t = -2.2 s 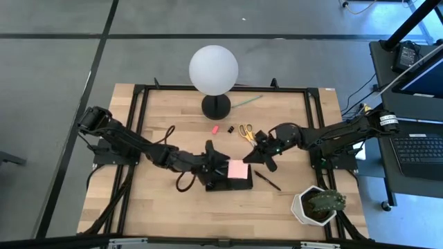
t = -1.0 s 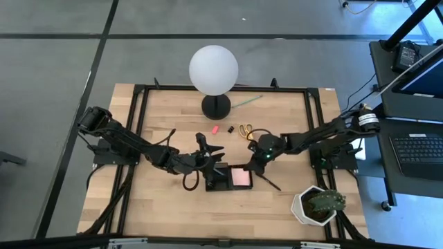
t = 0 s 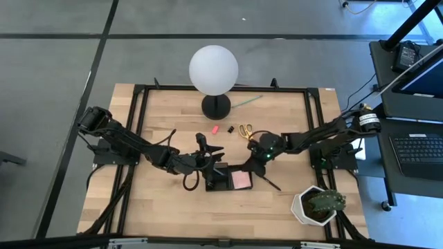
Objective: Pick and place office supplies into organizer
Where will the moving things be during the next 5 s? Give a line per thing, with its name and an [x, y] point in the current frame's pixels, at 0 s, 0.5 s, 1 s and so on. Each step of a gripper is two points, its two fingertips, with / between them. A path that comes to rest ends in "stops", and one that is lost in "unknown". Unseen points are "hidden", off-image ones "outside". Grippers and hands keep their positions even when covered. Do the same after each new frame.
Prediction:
robot's left gripper: [224, 148]/[224, 153] [223, 148]/[224, 152] [215, 133]/[216, 137] [221, 122]/[222, 126] [230, 121]/[231, 125] [229, 123]/[231, 128] [228, 125]/[231, 130] [228, 122]/[231, 128] [230, 124]/[233, 128] [232, 125]/[232, 126] [236, 126]/[236, 126]
robot's right gripper: [242, 171]/[243, 167] [242, 159]/[242, 153] [241, 149]/[241, 143] [241, 145]/[241, 138] stops

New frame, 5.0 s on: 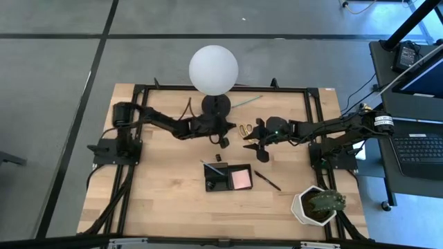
black binder clip: [233, 125] [230, 163] [220, 183] stops
light blue pen: [213, 168] [213, 168] [218, 166] [225, 162] stops
robot's left gripper: [236, 126]/[236, 126] [232, 163]/[232, 163] [224, 186]/[224, 187] [223, 185]/[223, 185] [224, 183]/[224, 187] [216, 155]/[217, 160] [227, 151]/[227, 156] [235, 147]/[235, 151] [235, 133]/[235, 137] [227, 126]/[226, 129] [214, 137]/[212, 140]

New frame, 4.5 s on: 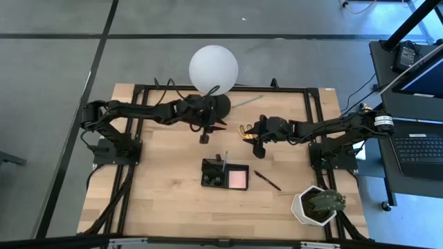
robot's left gripper: [227, 126]/[226, 129] [214, 137]/[212, 140] [212, 150]/[209, 151] [213, 149]/[207, 152] [216, 154]/[210, 157] [219, 157]/[213, 159] [219, 155]/[215, 157] stops

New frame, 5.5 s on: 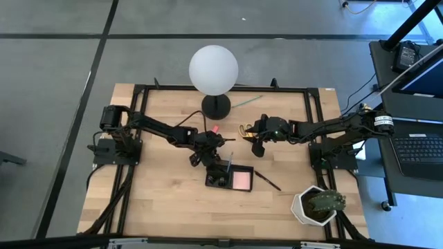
black binder clip: [217, 157] [214, 150] [215, 157] [216, 166] [218, 175] stops
robot's left gripper: [218, 156]/[218, 156] [215, 144]/[215, 144] [212, 153]/[212, 153] [212, 179]/[212, 179] [213, 179]/[213, 179] [214, 173]/[213, 176] [215, 168]/[214, 171] [209, 134]/[209, 136] [212, 123]/[213, 128] [214, 125]/[217, 131] [213, 124]/[217, 130]

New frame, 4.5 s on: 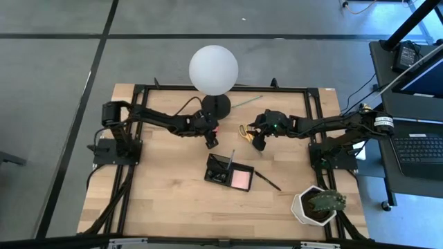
pink eraser: [215, 129] hidden hidden hidden hidden [211, 144] [217, 174] [218, 178] stops
robot's left gripper: [214, 125]/[217, 131] [213, 124]/[217, 130] [214, 127]/[218, 132] [218, 131]/[218, 132] [216, 130]/[217, 130] [214, 135]/[214, 136] [217, 172]/[216, 173] [219, 178]/[218, 179] [218, 174]/[218, 177] [219, 174]/[219, 180] [222, 176]/[221, 183]

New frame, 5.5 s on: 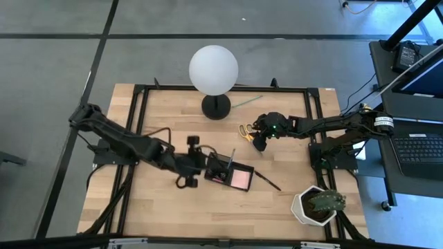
yellow-handled scissors: [250, 138] [250, 138] [250, 138] [250, 138] [252, 140] [252, 140] [251, 139] [252, 136] [254, 136] [245, 130] [225, 129]
robot's left gripper: [211, 158]/[210, 165] [207, 142]/[206, 148] [203, 131]/[203, 137] stops
robot's right gripper: [249, 134]/[252, 129] [248, 132]/[251, 127] [245, 133]/[249, 129] [241, 133]/[246, 129] [243, 131]/[248, 127] [243, 133]/[248, 129] [244, 135]/[247, 130] [244, 133]/[246, 131] [244, 131]/[246, 129] [237, 122]/[238, 120] [220, 140]/[220, 136]

